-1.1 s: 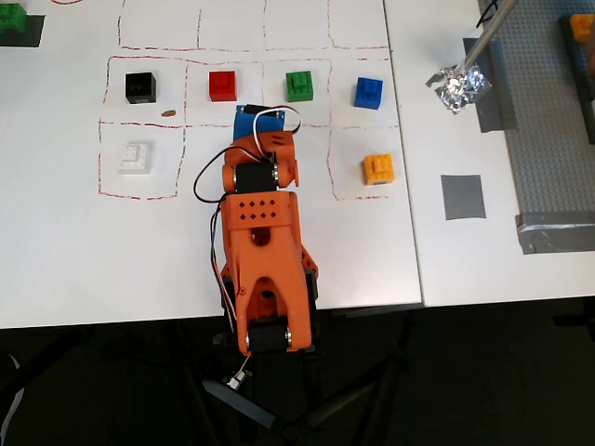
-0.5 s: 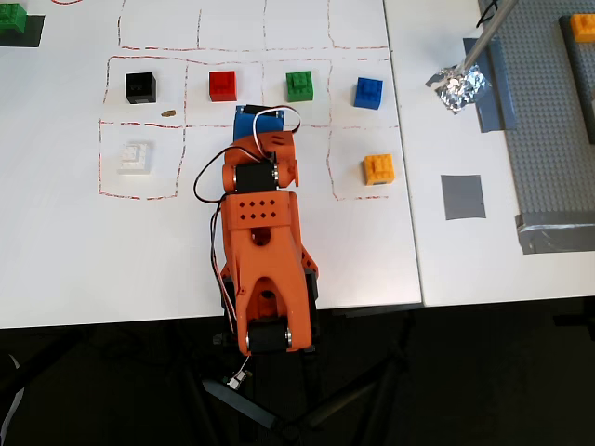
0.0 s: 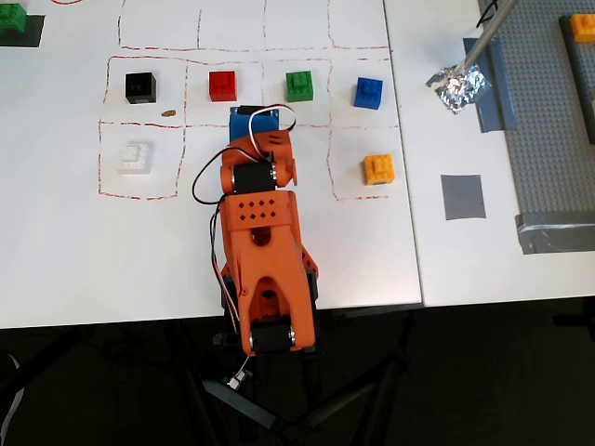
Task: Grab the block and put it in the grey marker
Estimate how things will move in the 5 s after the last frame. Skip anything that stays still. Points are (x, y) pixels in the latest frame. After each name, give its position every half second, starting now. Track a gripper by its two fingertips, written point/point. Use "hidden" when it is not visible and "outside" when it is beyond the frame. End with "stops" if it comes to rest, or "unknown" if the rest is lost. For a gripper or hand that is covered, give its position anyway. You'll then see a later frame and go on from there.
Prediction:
orange robot gripper: (251, 149)/(265, 149) (249, 149)/(270, 149) (256, 118)/(284, 119) (263, 87)/(298, 90) (266, 75)/(303, 79) (276, 82)/(310, 86) (301, 89)/(331, 96) (331, 97)/(356, 109) (362, 106)/(382, 122) (426, 144)/(438, 164) (464, 169)/(472, 192)

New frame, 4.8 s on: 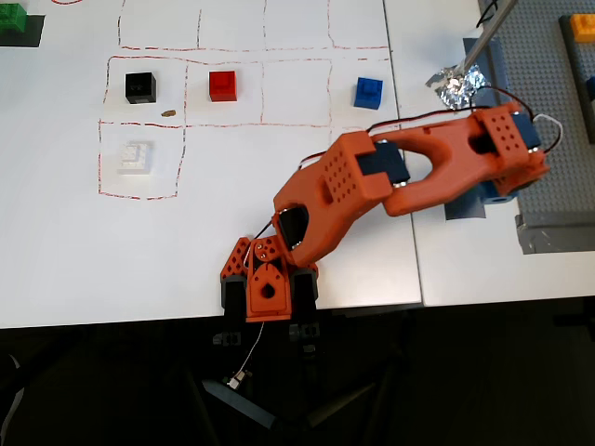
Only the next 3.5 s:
orange robot gripper: (464, 166)/(472, 189) (464, 174)/(472, 198) (448, 170)/(458, 194) (366, 125)/(388, 140) (284, 79)/(318, 85) (272, 103)/(301, 107) (260, 127)/(285, 129) (251, 147)/(271, 147)

